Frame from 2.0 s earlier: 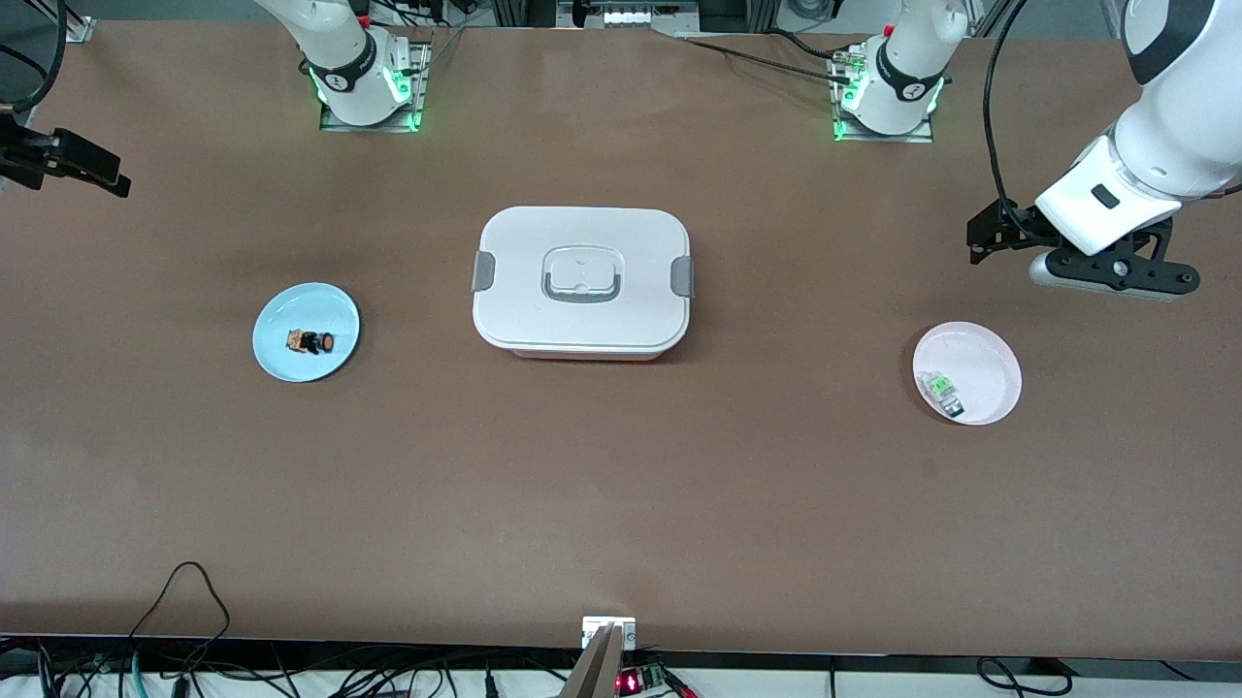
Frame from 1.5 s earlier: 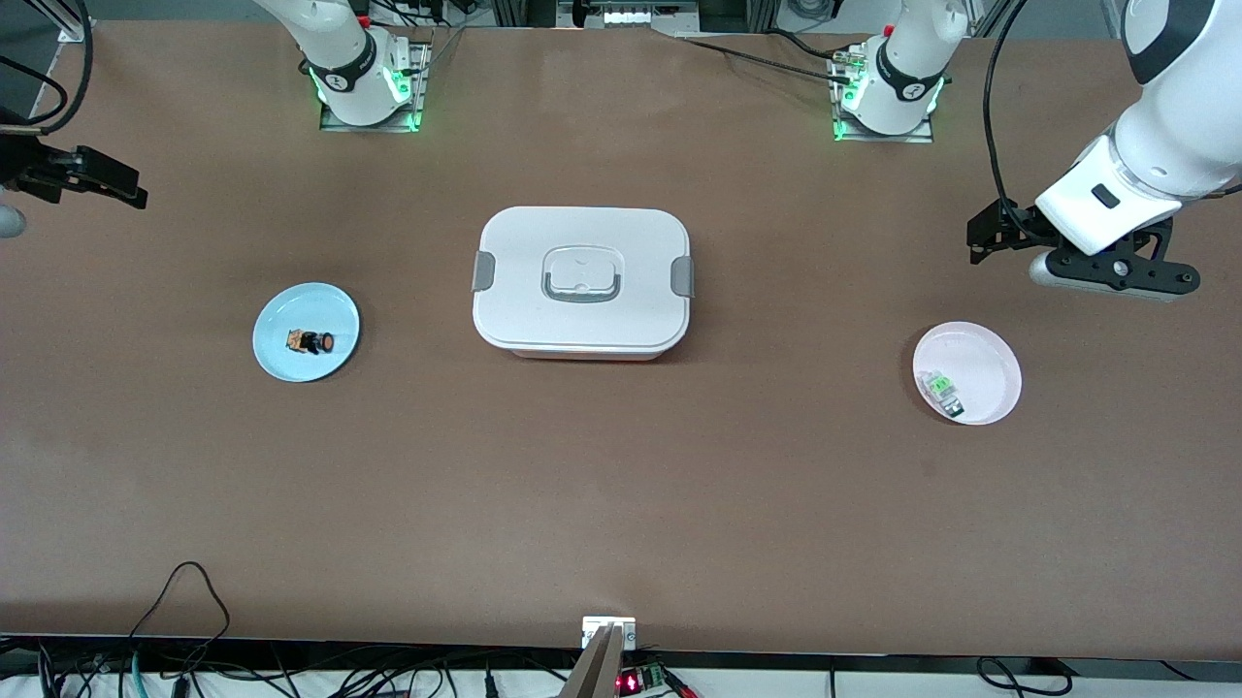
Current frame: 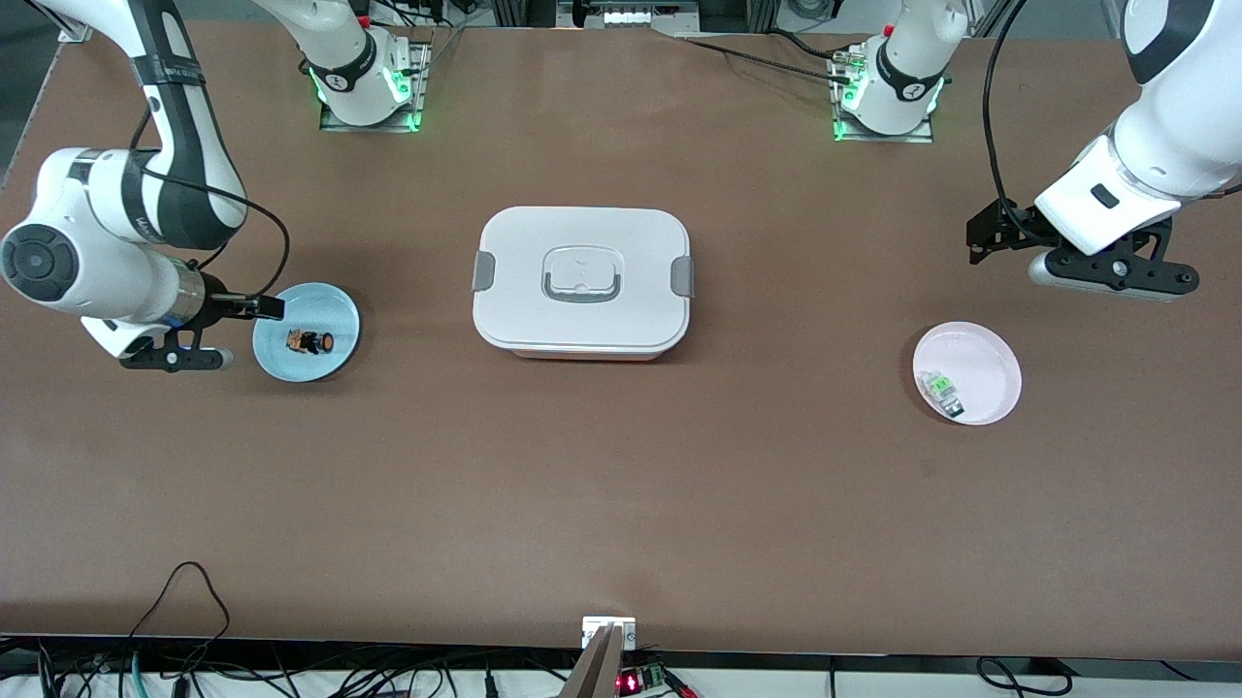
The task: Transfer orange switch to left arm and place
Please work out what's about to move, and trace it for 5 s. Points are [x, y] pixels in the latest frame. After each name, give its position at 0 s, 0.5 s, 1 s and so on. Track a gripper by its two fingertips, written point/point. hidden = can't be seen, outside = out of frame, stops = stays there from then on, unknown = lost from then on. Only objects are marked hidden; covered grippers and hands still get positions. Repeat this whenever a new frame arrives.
orange and black switch: [310, 341] [310, 341] [310, 341] [310, 341] [310, 341] [310, 341] [310, 341] [310, 341] [303, 331] [296, 320] [295, 314]
robot's right gripper: [218, 313]/[276, 314] [246, 319]/[300, 321] [265, 335]/[317, 337] [272, 338]/[323, 340] [275, 339]/[325, 339] [279, 338]/[328, 338] [282, 339]/[331, 337] [296, 340]/[333, 338] [303, 341]/[341, 336] [285, 322]/[326, 315] [266, 324]/[308, 306]

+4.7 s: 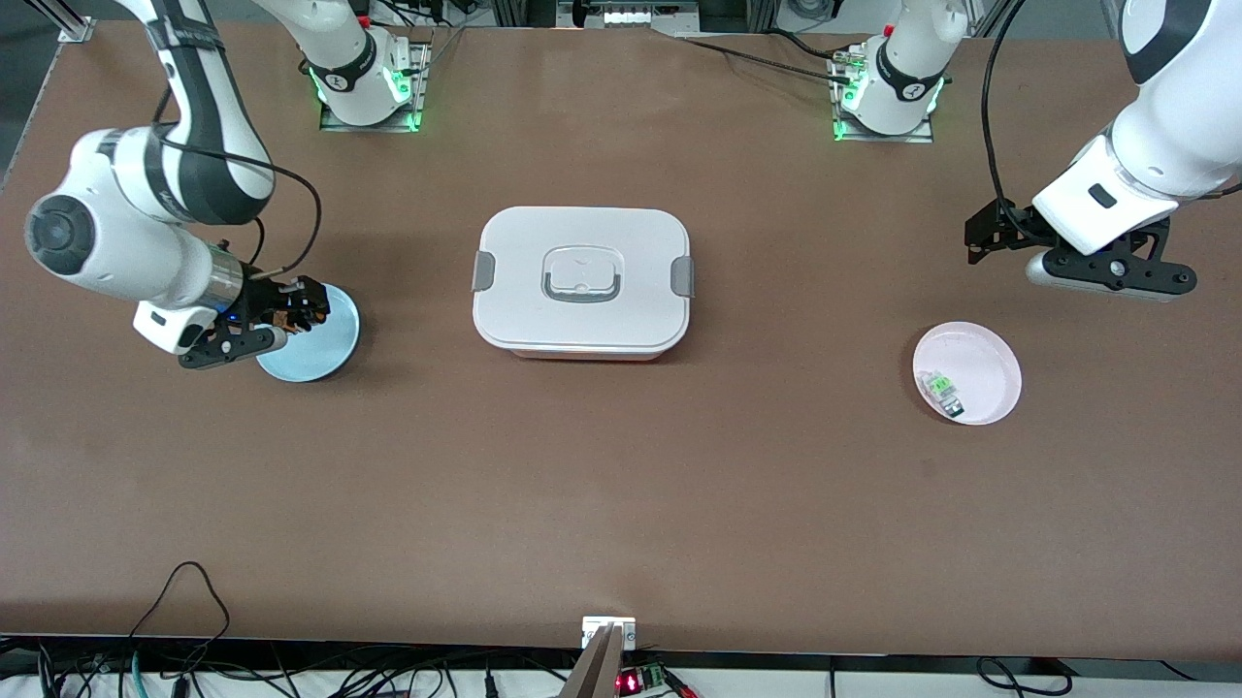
orange and black switch: [293, 316] [297, 313] [322, 302] [362, 287] [417, 284] [518, 268] [584, 263] [628, 258] [634, 260] stops
robot's left gripper: [973, 257]/[1050, 269] [973, 257]/[1050, 269] [969, 256]/[1046, 267] [925, 233]/[991, 250] [872, 203]/[925, 224] [800, 206]/[829, 225] [749, 276]/[757, 276] [683, 292]/[693, 292] [667, 287]/[677, 287] [637, 267]/[649, 270] [627, 261]/[634, 265]
robot's right gripper: [282, 320]/[323, 309] [265, 328]/[306, 303] [310, 326]/[338, 284] [366, 320]/[378, 266] [430, 316]/[433, 261] [530, 300]/[532, 244] [596, 301]/[602, 247] [636, 288]/[643, 233] [642, 291]/[649, 236] stops

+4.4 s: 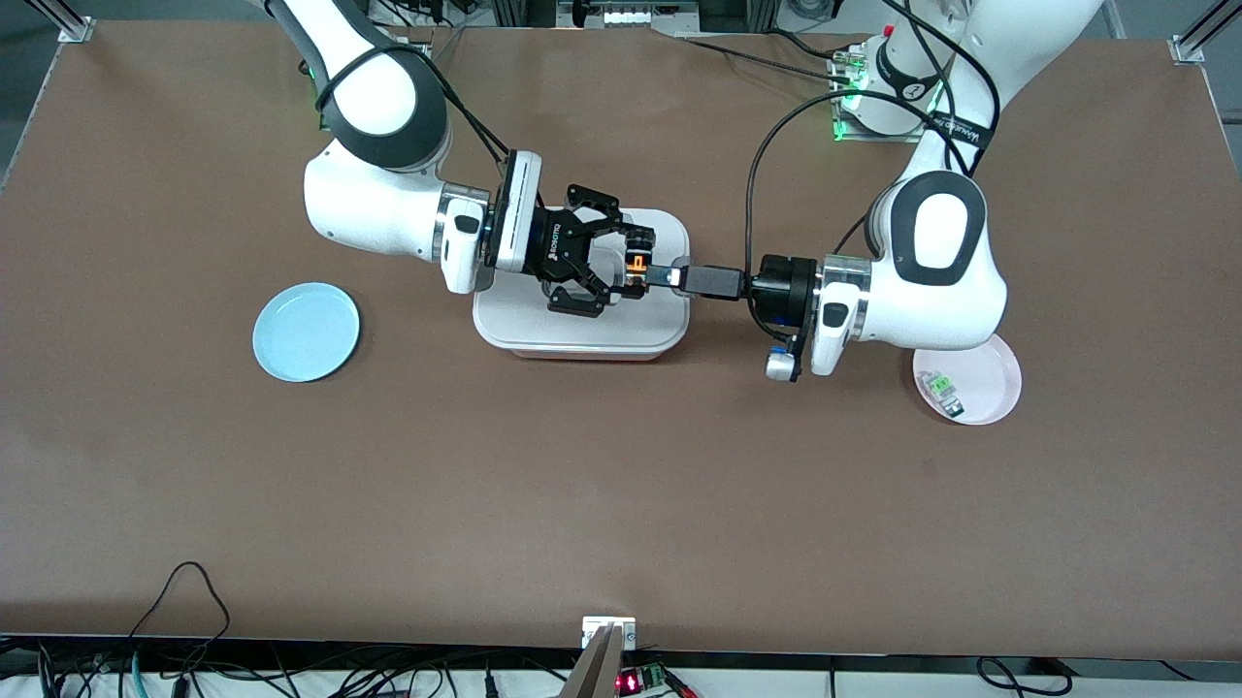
orange and black switch: [639, 262] [642, 264] [645, 267] [647, 269] [650, 269] [656, 269] [682, 268] [762, 226] hidden hidden [974, 363]
robot's left gripper: [646, 274]/[658, 277] [627, 261]/[634, 265] [628, 261]/[635, 266] [634, 267]/[641, 271] [635, 267]/[642, 272] [640, 266]/[649, 273] [668, 256]/[683, 268] [756, 210]/[772, 231] [875, 246]/[887, 270] [939, 322]/[948, 346] [971, 347]/[978, 369]
robot's right gripper: [644, 293]/[652, 238] [648, 295]/[655, 241] [647, 296]/[655, 239] [634, 306]/[647, 233] [585, 329]/[599, 257] [530, 344]/[557, 279] [466, 344]/[516, 306] [339, 313]/[401, 294] [262, 276]/[332, 273] [137, 293]/[208, 300] [140, 299]/[212, 305]

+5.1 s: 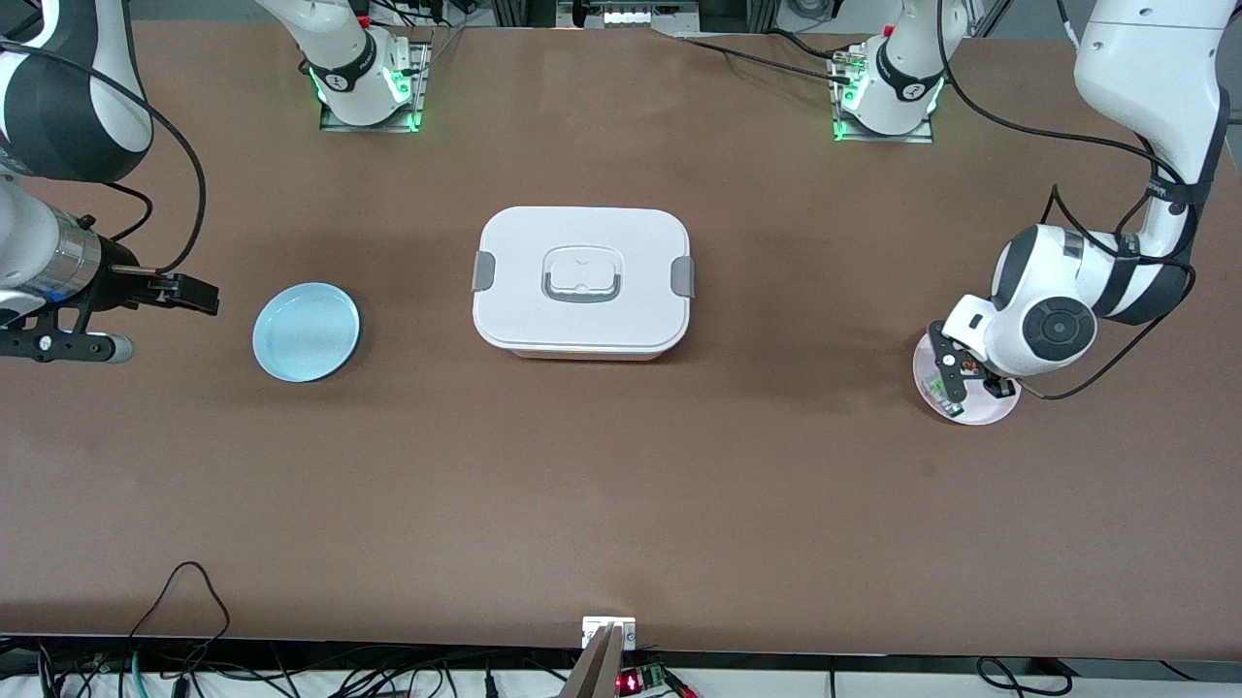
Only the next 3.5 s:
robot's left gripper: [972, 348]/[979, 370] [971, 350]/[978, 375] [993, 326]/[1006, 378] [1001, 247]/[1028, 303] [995, 215]/[1065, 247] [991, 264]/[1068, 278] [988, 263]/[1064, 275] [979, 261]/[1058, 273]
robot's right gripper: [139, 301]/[211, 307] [104, 289]/[180, 294] [69, 237]/[150, 242] [72, 199]/[152, 203] [78, 190]/[157, 194] stops

